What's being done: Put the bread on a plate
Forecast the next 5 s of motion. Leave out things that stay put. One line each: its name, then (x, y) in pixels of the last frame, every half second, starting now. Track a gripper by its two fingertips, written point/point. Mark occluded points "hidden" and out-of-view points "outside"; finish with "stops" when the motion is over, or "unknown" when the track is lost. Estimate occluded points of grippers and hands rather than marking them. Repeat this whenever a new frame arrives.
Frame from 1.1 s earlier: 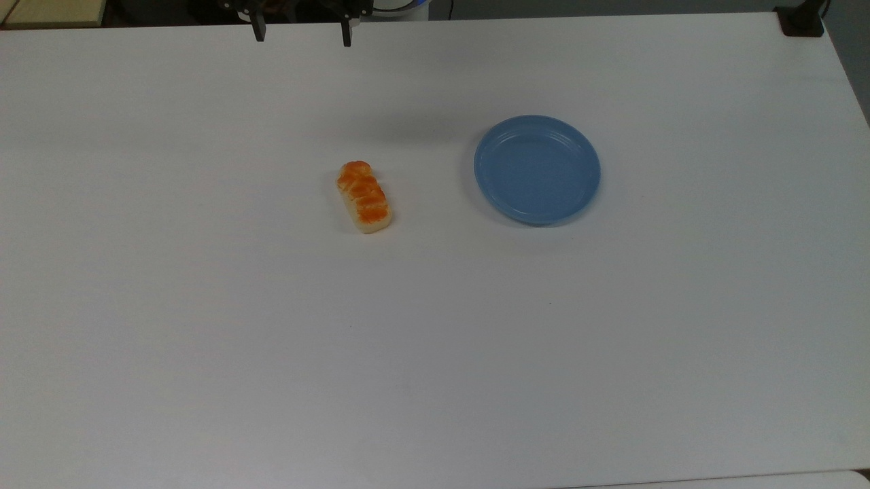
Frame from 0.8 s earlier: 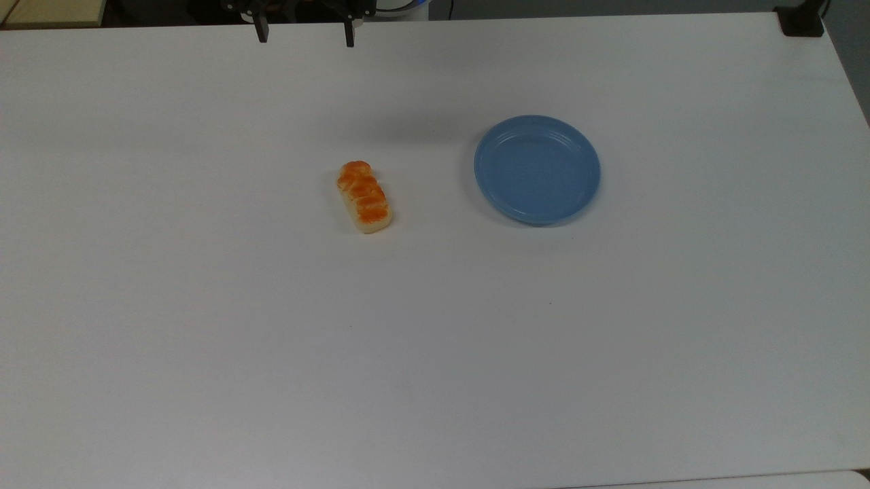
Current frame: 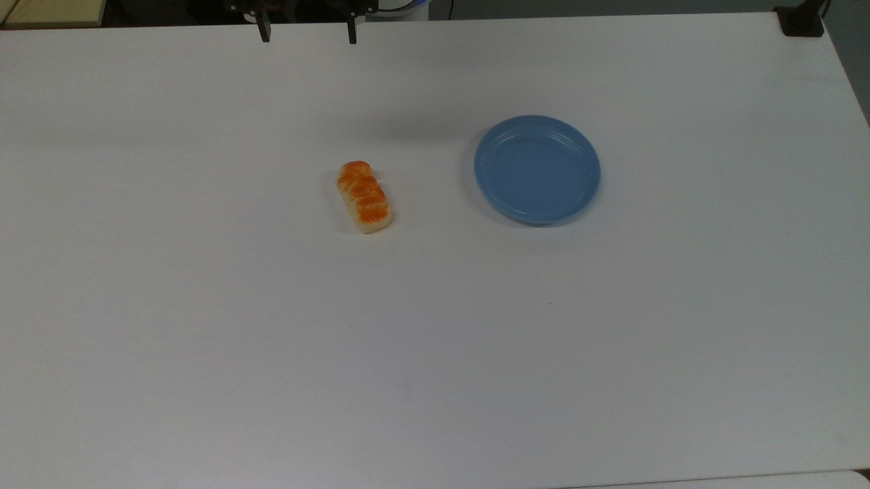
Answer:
gripper: (271, 38)/(348, 40) (271, 37)/(347, 39) (271, 37)/(347, 39) (272, 39)/(349, 40) (304, 74)/(376, 71) (302, 111)/(368, 103) (314, 152)/(372, 137) (332, 180)/(385, 162) (335, 199)/(387, 182) (348, 204)/(381, 192) (364, 201)/(379, 197)

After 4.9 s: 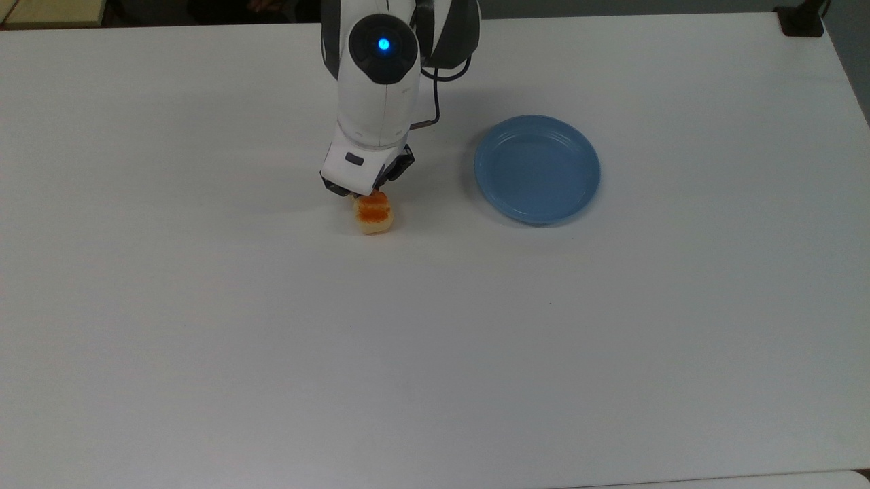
golden bread loaf: (368, 198) (396, 155) (419, 80) (475, 45) (510, 83) (541, 130) (538, 154) (531, 159) stops
gripper: (360, 203)/(375, 198) (384, 158)/(402, 156) (396, 74)/(417, 74) (469, 45)/(489, 44) (501, 87)/(519, 86) (531, 131)/(548, 129) (530, 158)/(546, 156) (513, 156)/(567, 156) (452, 105)/(517, 110) (296, 11)/(374, 21) outside/(305, 11)

